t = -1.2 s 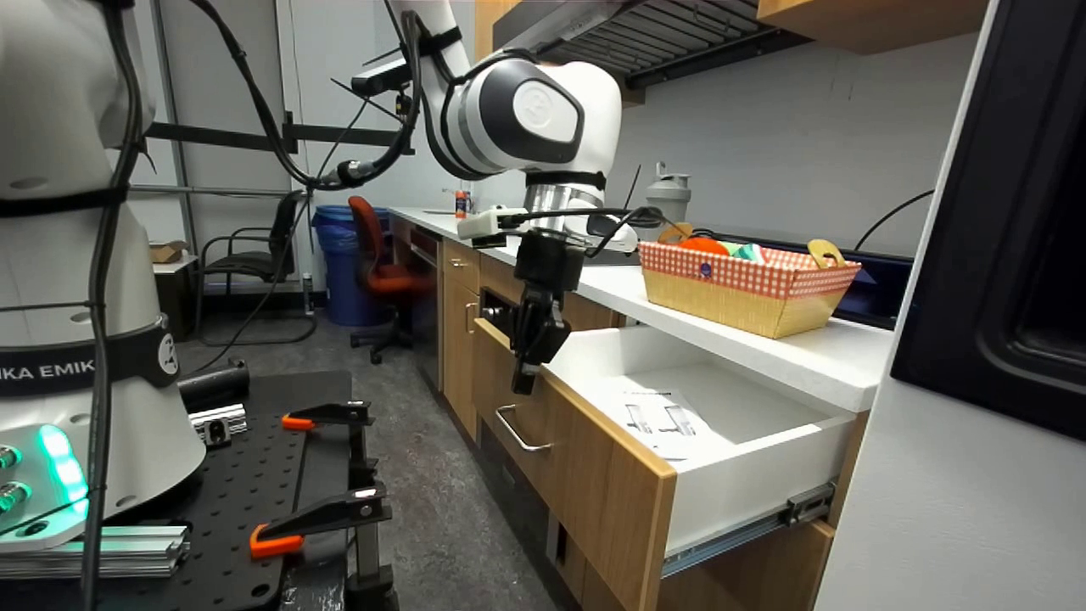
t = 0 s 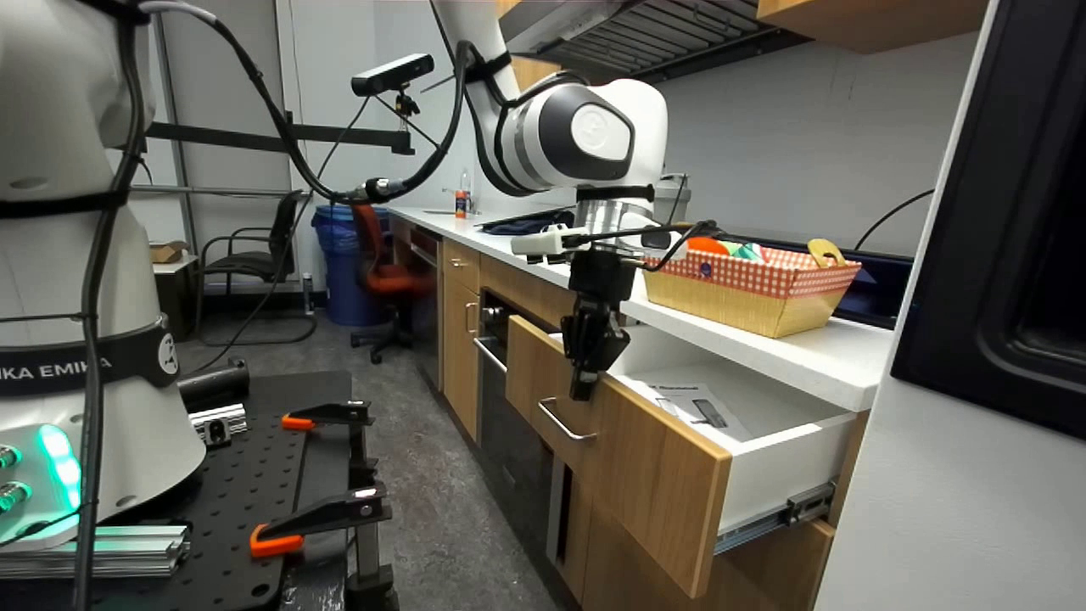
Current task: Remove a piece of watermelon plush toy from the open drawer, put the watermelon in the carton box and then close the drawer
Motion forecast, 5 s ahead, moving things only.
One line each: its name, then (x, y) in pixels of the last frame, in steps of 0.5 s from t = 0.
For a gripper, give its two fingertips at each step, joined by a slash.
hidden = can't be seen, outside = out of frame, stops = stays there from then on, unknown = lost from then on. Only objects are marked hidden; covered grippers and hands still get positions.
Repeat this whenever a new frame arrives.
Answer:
wooden drawer with metal handle: (669, 434) (676, 432) (684, 430) (693, 427) (698, 424) (706, 422) (711, 420) (717, 418) (722, 416) stops
gripper: (579, 400)/(579, 400) (598, 394)/(598, 394) (618, 384)/(617, 384) (636, 383)/(636, 383) (653, 390)/(653, 390) (669, 386)/(668, 386) (675, 384)/(675, 383) (687, 382)/(687, 381) (699, 379)/(698, 378) (705, 375)/(704, 375) (712, 372)/(711, 371)

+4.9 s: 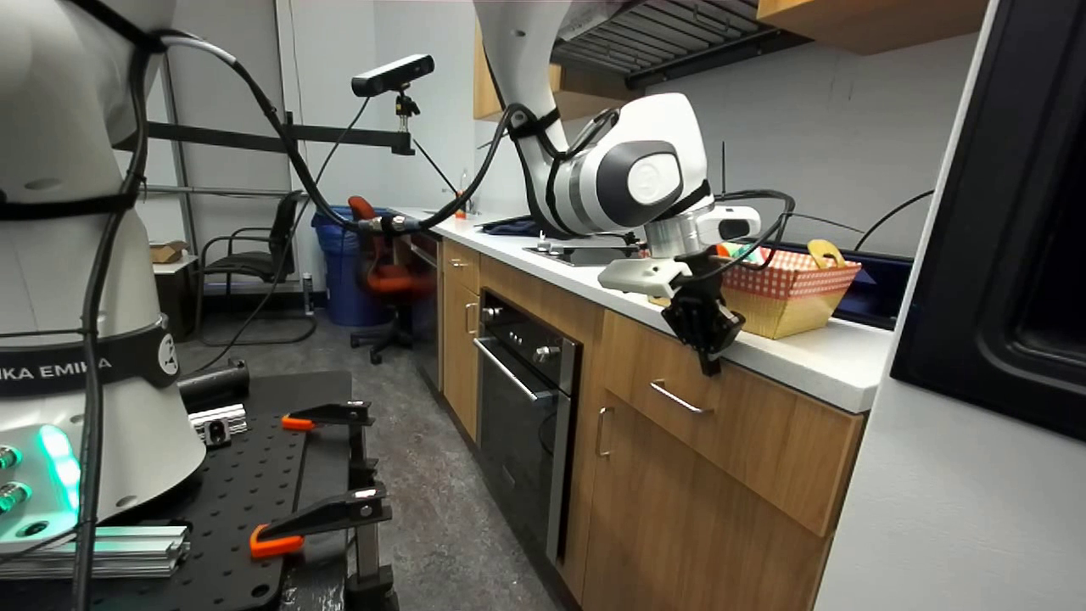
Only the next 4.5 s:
gripper: (711, 372)/(710, 372) (717, 368)/(717, 368) (678, 359)/(677, 359) (635, 322)/(635, 322) (587, 291)/(586, 291) (559, 271)/(558, 271) (552, 255)/(552, 255) (562, 248)/(547, 249) (570, 237)/(537, 240) (573, 235)/(539, 238)

